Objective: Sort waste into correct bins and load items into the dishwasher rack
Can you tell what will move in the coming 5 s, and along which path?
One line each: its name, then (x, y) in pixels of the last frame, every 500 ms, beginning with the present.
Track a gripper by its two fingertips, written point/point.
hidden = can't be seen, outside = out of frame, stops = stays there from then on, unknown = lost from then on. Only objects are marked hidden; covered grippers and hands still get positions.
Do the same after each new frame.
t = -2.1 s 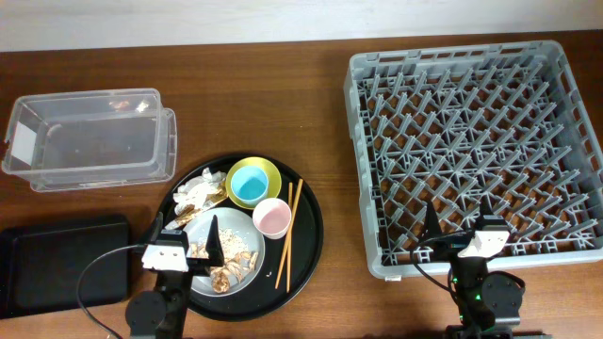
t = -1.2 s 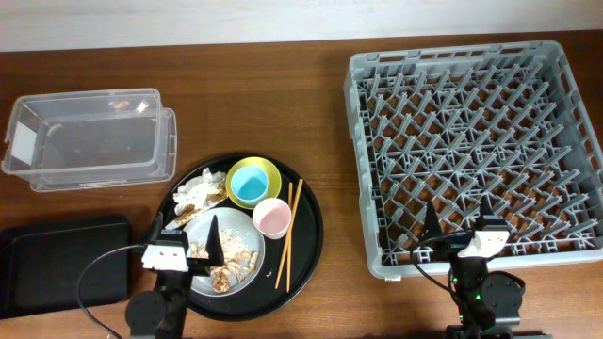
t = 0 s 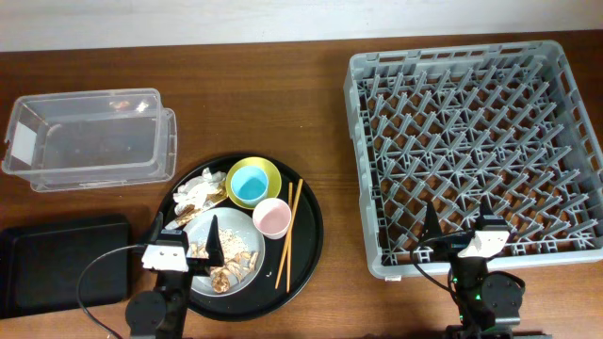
crumpled white napkin: (199, 190) (199, 190) (199, 190) (199, 190) (199, 190) (199, 190) (187, 179) (152, 144) (117, 110) (102, 105) (116, 136)
robot's left gripper: (162, 214)/(214, 216) (237, 224)/(269, 258) (210, 214)/(250, 239) (172, 196)/(221, 197) (159, 208)/(201, 185) (177, 194)/(205, 179) (189, 195)/(203, 188) (192, 189)/(192, 189) (166, 161)/(166, 161) (77, 101)/(78, 101) (68, 135)/(104, 101)

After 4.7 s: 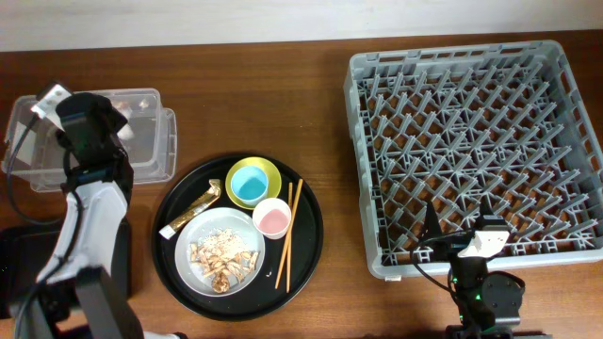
crumpled white napkin: (115, 130) (116, 141) stops
gold wrapper: (193, 209) (193, 209) (193, 209) (193, 209) (193, 209) (195, 204) (213, 209) (193, 202) (154, 147) hidden hidden
pink cup: (272, 218) (272, 218) (272, 218) (272, 218) (272, 218) (272, 218) (271, 204) (268, 195) stops
blue cup: (250, 185) (250, 185) (250, 185) (250, 185) (250, 185) (250, 185) (243, 178) (233, 177) stops
wooden chopstick: (289, 237) (289, 237) (289, 237) (289, 237) (289, 237) (289, 237) (291, 219) (288, 205) stops
wooden chopstick: (288, 234) (288, 234) (288, 234) (288, 234) (288, 234) (288, 234) (290, 217) (286, 202) stops
grey plate with food scraps: (220, 251) (220, 251) (220, 251) (220, 251) (220, 251) (220, 251) (229, 252) (237, 252) stops
yellow bowl: (253, 183) (253, 183) (253, 183) (253, 183) (253, 183) (254, 183) (244, 177) (231, 177) stops
robot's left gripper: (72, 118)/(91, 100) (83, 145)/(124, 114) (178, 190)/(215, 179) (181, 200)/(215, 195) (187, 196)/(219, 191) (194, 194)/(225, 189) (211, 193)/(212, 193) (187, 188)/(187, 188) (127, 115)/(127, 115) (29, 101)/(36, 91) (49, 126)/(68, 99)

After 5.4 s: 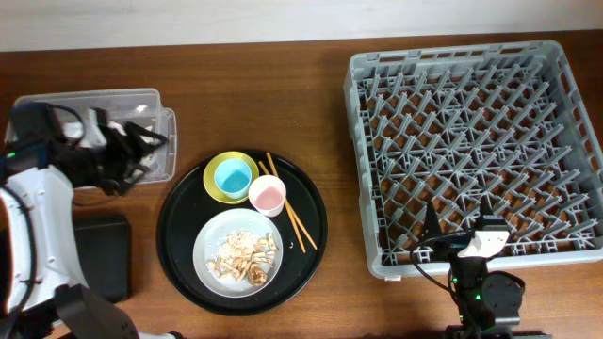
pink cup: (268, 195) (268, 195) (268, 195) (268, 195) (268, 195) hidden hidden (268, 195) (268, 195) (273, 184) (319, 163)
robot's left gripper: (152, 168)/(170, 141) (205, 184)/(231, 171) (126, 196)/(161, 170) (98, 213)/(136, 176) stops
robot's right gripper: (431, 203)/(480, 204) (431, 203)/(480, 204) (431, 203)/(480, 204) (418, 203)/(461, 196) (418, 222)/(418, 206) (382, 192)/(421, 186) (255, 214)/(297, 188) (241, 204)/(260, 191) (249, 214)/(259, 205) (259, 208)/(260, 208) (338, 109)/(338, 109)

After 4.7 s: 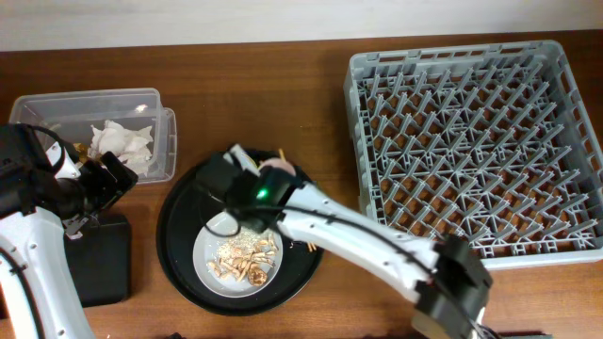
pink cup: (277, 177) (347, 154) (417, 130) (445, 129) (448, 145) (465, 156) (465, 158) stops
wooden chopstick: (295, 201) (288, 204) (281, 207) stops
robot's right gripper: (261, 188)/(261, 188) (409, 95)/(409, 95) (486, 116)/(486, 116) (459, 122)/(459, 122) (472, 134)/(472, 134) (505, 149)/(507, 152) (424, 135)/(438, 139) (243, 176)/(270, 163) (207, 190)/(229, 173) (216, 191)/(225, 184) (204, 160)/(213, 153)

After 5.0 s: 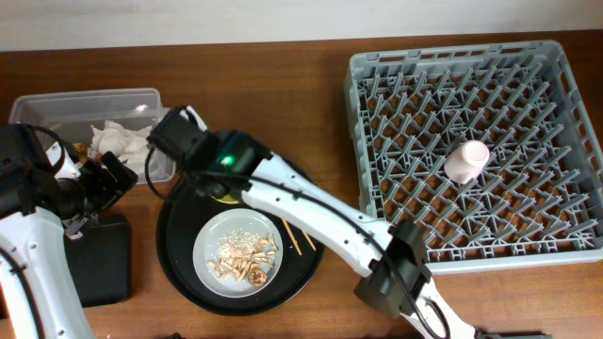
blue cup: hidden hidden hidden (441, 75) (439, 84) (438, 101) (452, 115) stops
robot's right gripper: (204, 160)/(213, 153) (218, 189)/(231, 178) (229, 175)/(229, 175) (408, 53)/(408, 53) (447, 76)/(447, 76) (461, 98)/(463, 103) (520, 87)/(525, 93) (346, 126)/(370, 122) (276, 195)/(289, 186) (286, 216)/(298, 208) (291, 211)/(294, 210)

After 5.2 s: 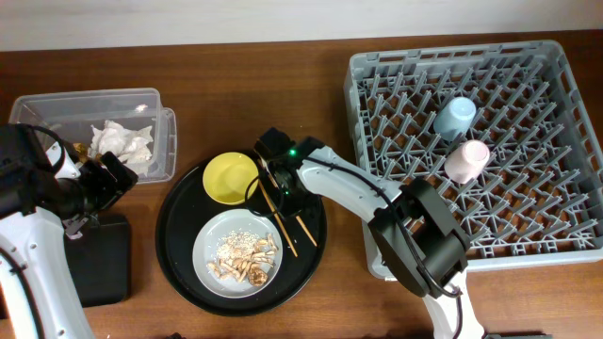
wooden chopstick: (287, 202) (355, 152) (403, 119) (389, 141) (387, 146) stops
wooden chopstick: (273, 210) (273, 210) (273, 210) (273, 210) (273, 210) (273, 210) (276, 208) (290, 194) (350, 143) (412, 122) (395, 137)
robot's right gripper: (294, 210)/(294, 210) (368, 128)/(369, 128) (405, 126)/(414, 125) (368, 144)/(390, 140) (280, 192)/(303, 183) (265, 210)/(285, 202) (269, 209)/(286, 203) (279, 206)/(280, 206) (361, 125)/(361, 125) (413, 119)/(413, 119) (391, 122)/(415, 120)

